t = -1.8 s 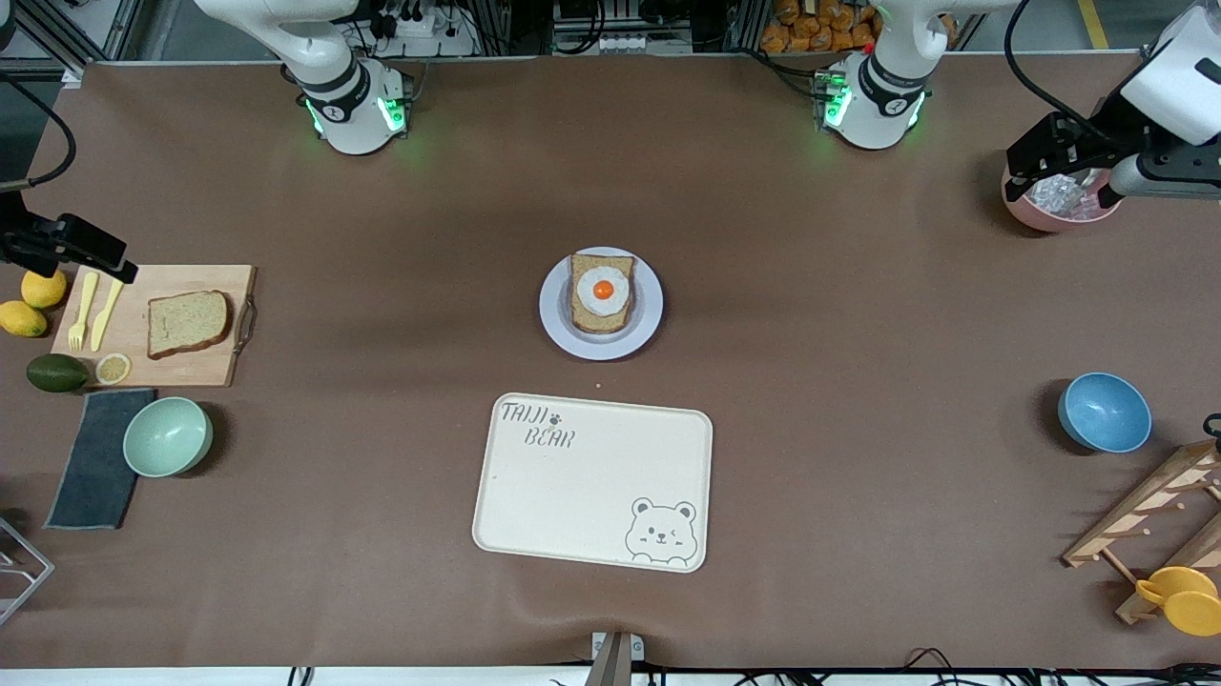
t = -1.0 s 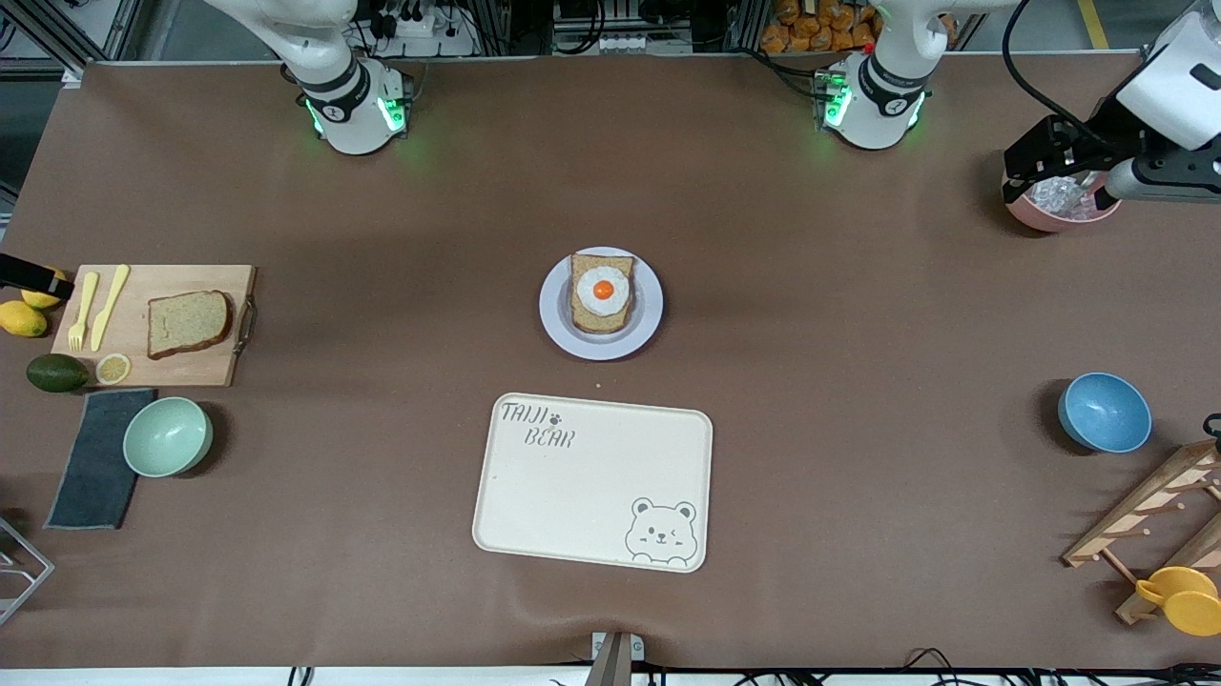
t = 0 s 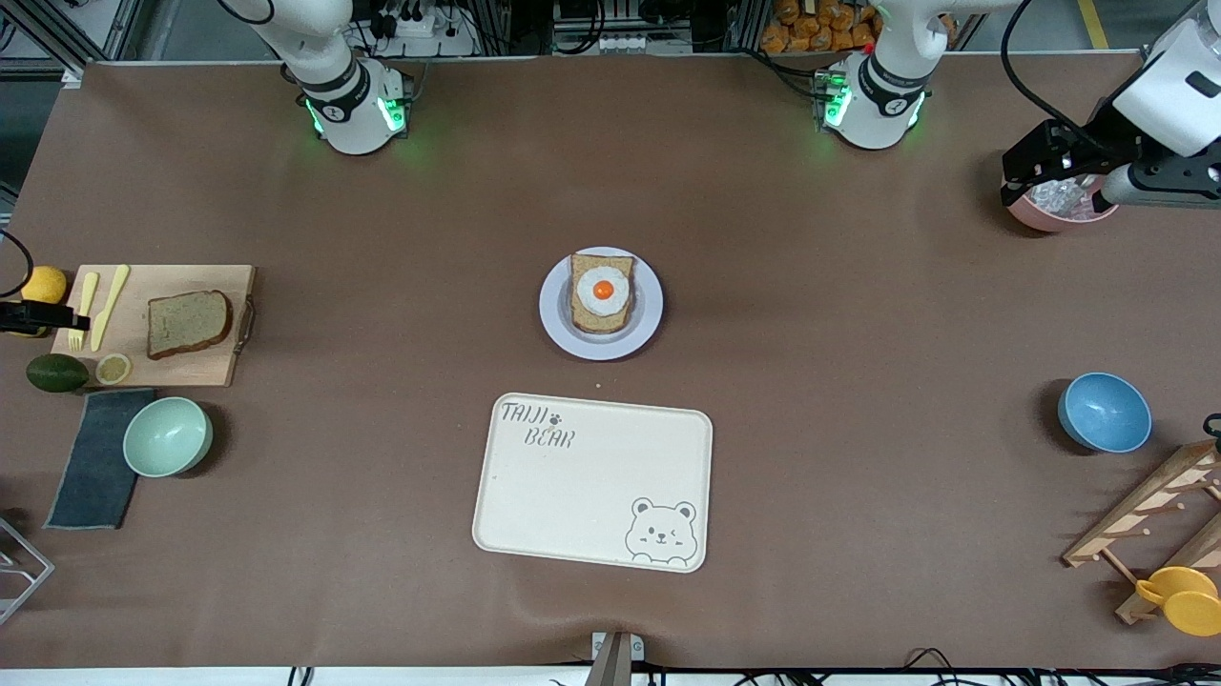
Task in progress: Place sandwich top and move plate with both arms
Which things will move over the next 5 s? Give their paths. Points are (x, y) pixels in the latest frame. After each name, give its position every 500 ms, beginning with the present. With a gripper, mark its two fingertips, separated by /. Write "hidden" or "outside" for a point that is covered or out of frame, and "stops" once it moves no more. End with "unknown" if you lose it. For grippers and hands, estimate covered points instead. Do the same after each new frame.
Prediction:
plain bread slice: (189, 322) (189, 322) (189, 322) (189, 322) (190, 322) (195, 319) (225, 311) (307, 321) (414, 334) (501, 334) (558, 312)
robot's left gripper: (1007, 200)/(1090, 206) (914, 272)/(970, 280) (922, 270)/(979, 282) (896, 295)/(943, 310) (837, 297)/(882, 313) (775, 296)/(815, 310) (760, 304)/(794, 318) (737, 313)/(772, 327) (714, 313)/(749, 326) stops
robot's right gripper: (37, 328)/(86, 324) (91, 334)/(127, 328) (123, 336)/(146, 330) (147, 333)/(160, 328) (153, 332)/(155, 332) (157, 328)/(158, 327) (180, 315)/(181, 315) (266, 331)/(267, 331) (371, 336)/(372, 336) (472, 332)/(474, 332) (533, 310)/(534, 310)

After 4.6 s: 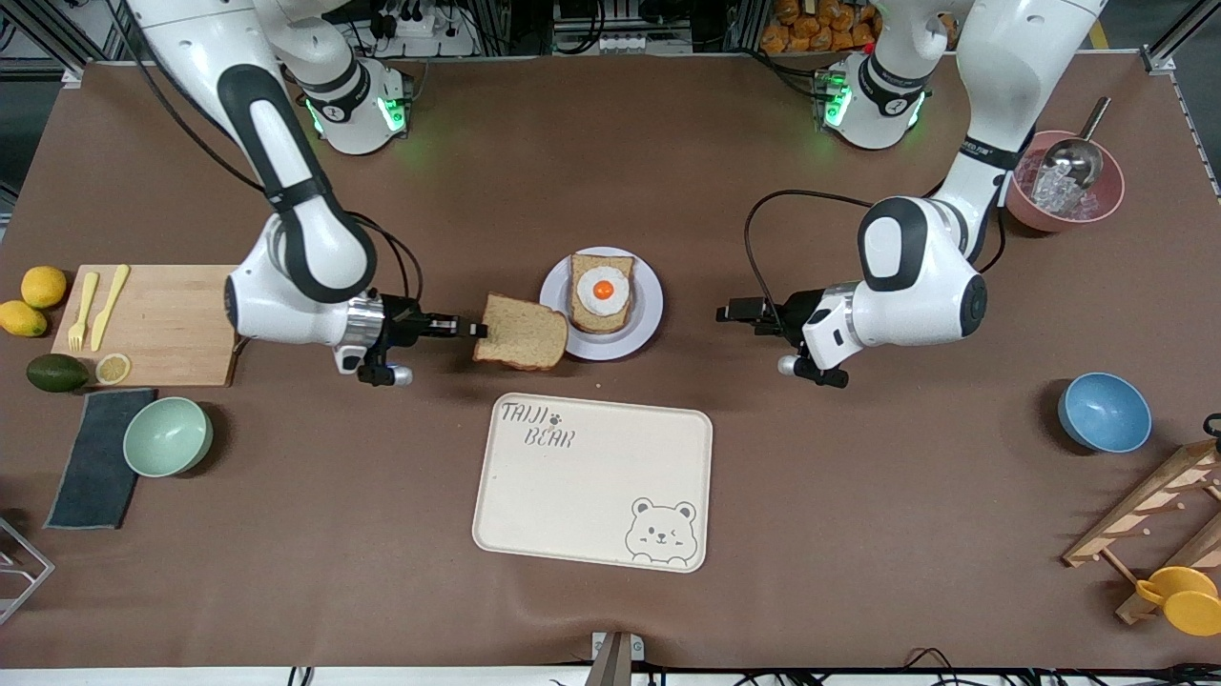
plain bread slice: (521, 333) (569, 306) (601, 288) (603, 288) (603, 288) (603, 288) (603, 288) (605, 288) (597, 297) (602, 324) (606, 352)
white round plate: (601, 303) (601, 303) (601, 303) (601, 303) (601, 303) (601, 303) (601, 303) (599, 301) (597, 304) (601, 330) (605, 357)
bread slice with fried egg: (601, 293) (601, 293) (601, 293) (601, 293) (601, 293) (601, 293) (601, 293) (599, 293) (599, 295) (600, 319) (601, 344)
robot's left gripper: (718, 316)/(753, 328) (712, 319)/(744, 327) (698, 317)/(723, 330) (664, 311)/(689, 324) (651, 312)/(673, 327) (646, 308)/(667, 323) (640, 302)/(660, 317) (642, 306)/(646, 309) (642, 308)/(643, 309) (658, 326)/(659, 326) (660, 344)/(661, 344)
robot's right gripper: (486, 329)/(487, 329) (540, 301)/(542, 301) (569, 278)/(572, 278) (534, 296)/(559, 297) (459, 329)/(493, 330) (332, 336)/(369, 336) (210, 336)/(252, 335) (109, 309)/(162, 305) (57, 236)/(125, 234) (56, 251)/(127, 249) (45, 252)/(119, 251)

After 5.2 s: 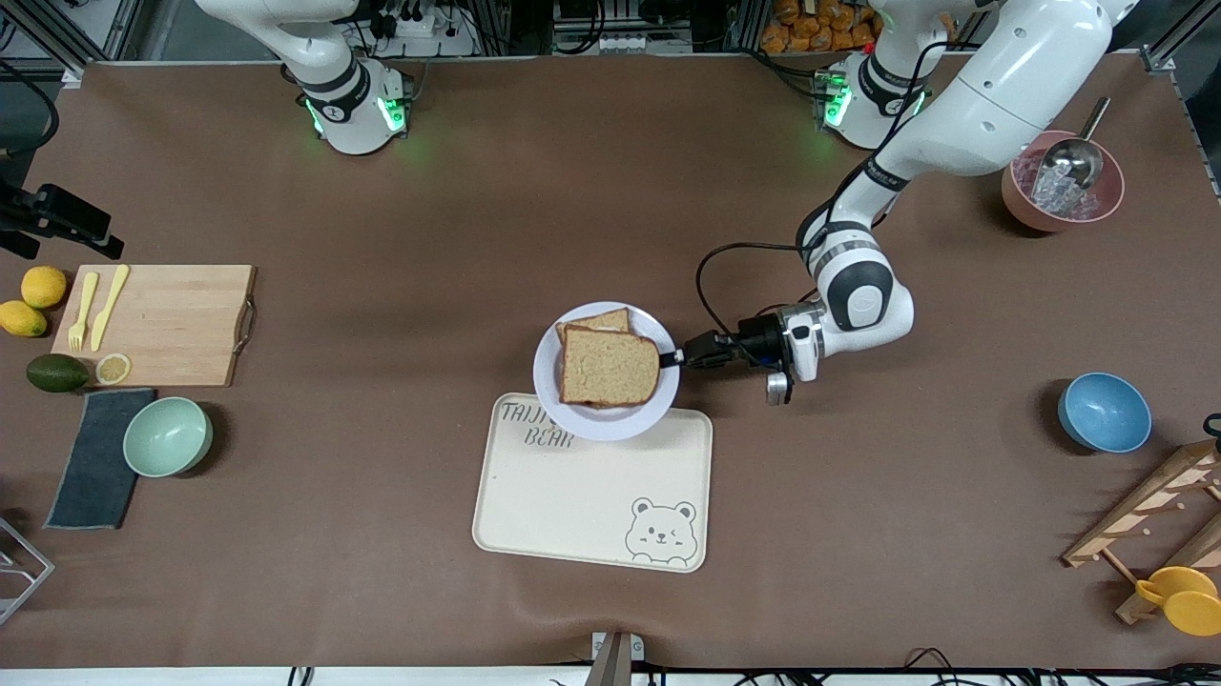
plain bread slice: (609, 366) (610, 427) (594, 455) (591, 473) stops
white round plate: (607, 370) (608, 428) (593, 453) (593, 471) stops
bread slice with fried egg: (601, 356) (599, 411) (586, 437) (586, 454) stops
robot's left gripper: (660, 363)/(660, 364) (663, 416)/(664, 417) (644, 439)/(645, 439) (641, 455)/(641, 455) (638, 461)/(643, 463) (658, 476)/(674, 482) (677, 483)/(698, 487) (730, 479)/(762, 484) (799, 476)/(839, 487) (879, 453)/(924, 473) (883, 449)/(928, 469)

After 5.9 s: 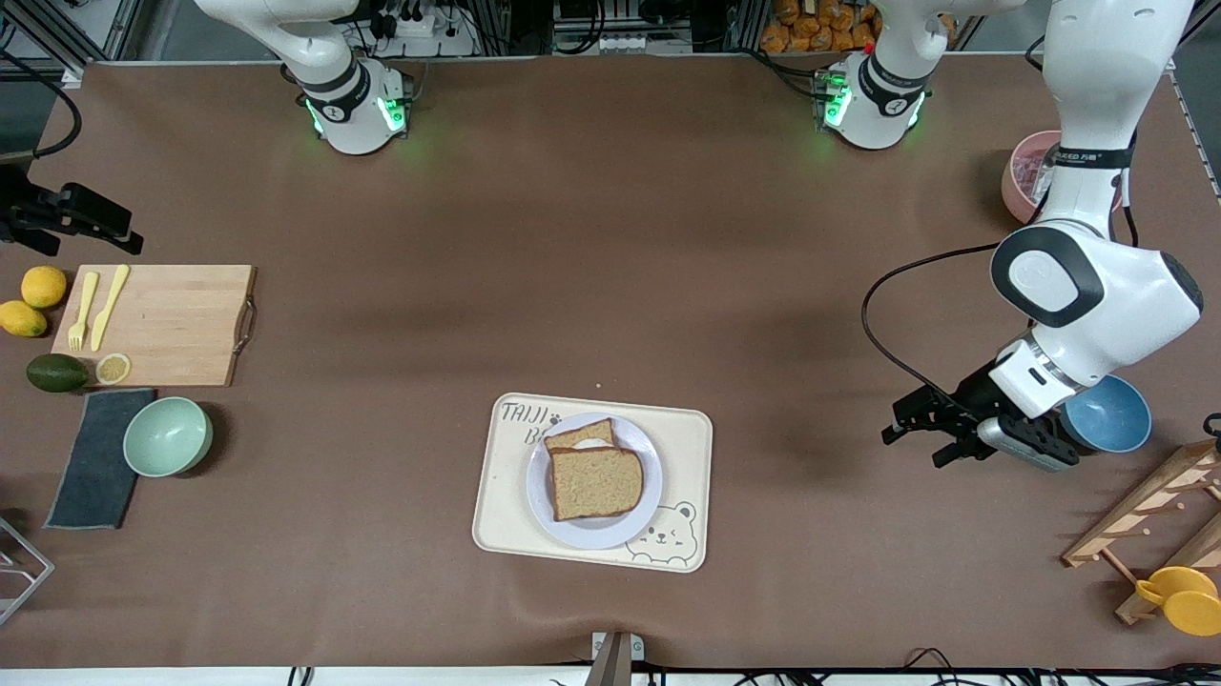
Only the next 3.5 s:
robot's left gripper: (887, 442)/(933, 462) (881, 435)/(927, 457) (881, 435)/(927, 457) (865, 400)/(911, 423) (884, 373)/(938, 392) (934, 309)/(1000, 326) (982, 285)/(1057, 296) (995, 261)/(1075, 268)
robot's right gripper: (61, 248)/(137, 246) (59, 247)/(136, 245) (59, 247)/(135, 245) (59, 247)/(135, 246) (71, 249)/(145, 253) (80, 262)/(153, 266) (92, 272)/(165, 275) (91, 272)/(164, 276)

